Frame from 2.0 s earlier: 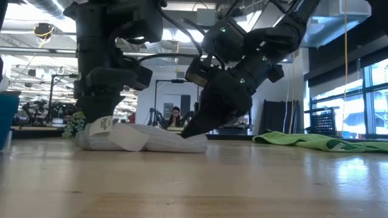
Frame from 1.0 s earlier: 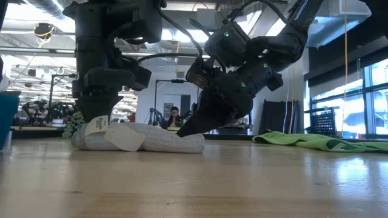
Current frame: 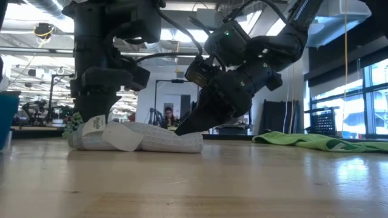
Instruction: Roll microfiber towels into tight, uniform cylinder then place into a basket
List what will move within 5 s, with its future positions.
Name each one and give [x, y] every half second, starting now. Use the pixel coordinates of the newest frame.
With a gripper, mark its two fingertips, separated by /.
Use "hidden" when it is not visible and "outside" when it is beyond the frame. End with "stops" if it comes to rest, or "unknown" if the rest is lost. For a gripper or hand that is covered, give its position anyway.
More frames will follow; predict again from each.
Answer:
robot's left gripper: [90, 148]/[90, 148] [85, 146]/[89, 149] [81, 142]/[87, 149] [93, 121]/[97, 124] [126, 96]/[122, 92] [136, 127]/[126, 133] [134, 145]/[122, 156] [133, 145]/[123, 156] [133, 145]/[124, 156] [134, 145]/[131, 153] [129, 149]/[128, 150]

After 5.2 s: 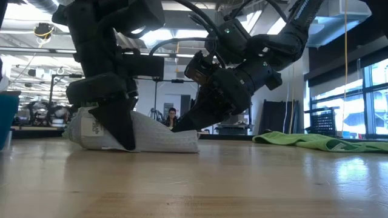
white rolled towel: [129, 131] [129, 131] [129, 131] [129, 131] [121, 118] [107, 76] [56, 42] [13, 29] [5, 61] [1, 71] hidden
robot's left gripper: [129, 149]/[129, 150] [129, 149]/[128, 150] [129, 149]/[128, 150] [129, 149]/[128, 150] [119, 139]/[118, 139] [111, 86]/[110, 86] [63, 52]/[61, 51] outside outside outside outside
robot's right gripper: [174, 132]/[172, 133] [174, 131]/[172, 134] [175, 132]/[173, 134] [174, 131]/[172, 134] [199, 90]/[194, 99] [217, 59]/[210, 68] [220, 55]/[212, 65] [212, 41]/[204, 53] [209, 37]/[202, 50] [207, 34]/[200, 47] [206, 33]/[199, 46]

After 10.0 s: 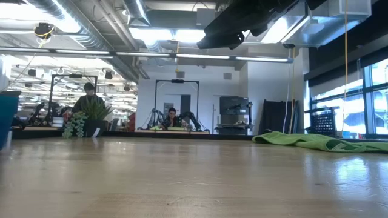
robot's left gripper: outside outside outside outside outside [42, 36]/outside [111, 57]/[103, 58] [138, 57]/[130, 56] [138, 56]/[127, 53] stops
robot's right gripper: [206, 33]/[199, 46] [206, 33]/[199, 46] [206, 33]/[199, 46] [206, 33]/[199, 46] [206, 33]/[199, 46] [206, 33]/[199, 46] [206, 33]/[199, 46] [205, 32]/[199, 46] [244, 92]/[245, 98] [332, 114]/[343, 106] [352, 118]/[365, 107]

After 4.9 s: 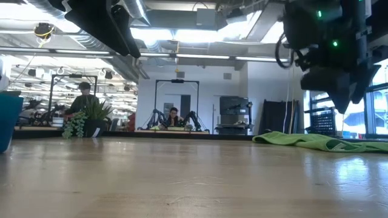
robot's right gripper: [343, 112]/[357, 102] [383, 139]/outside [371, 147]/[384, 136] [380, 146]/outside outside outside outside [349, 145]/[349, 145] [327, 116]/[328, 116] [365, 136]/[367, 132] outside

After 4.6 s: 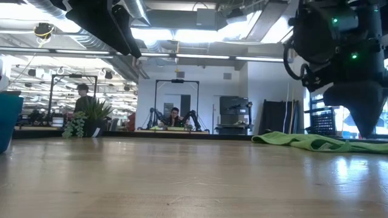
robot's right gripper: [367, 136]/[370, 131] outside outside outside [359, 135]/[359, 135] [356, 107]/[356, 107] [381, 108]/[382, 105] [375, 113]/[377, 106] [376, 129]/[378, 121] outside outside

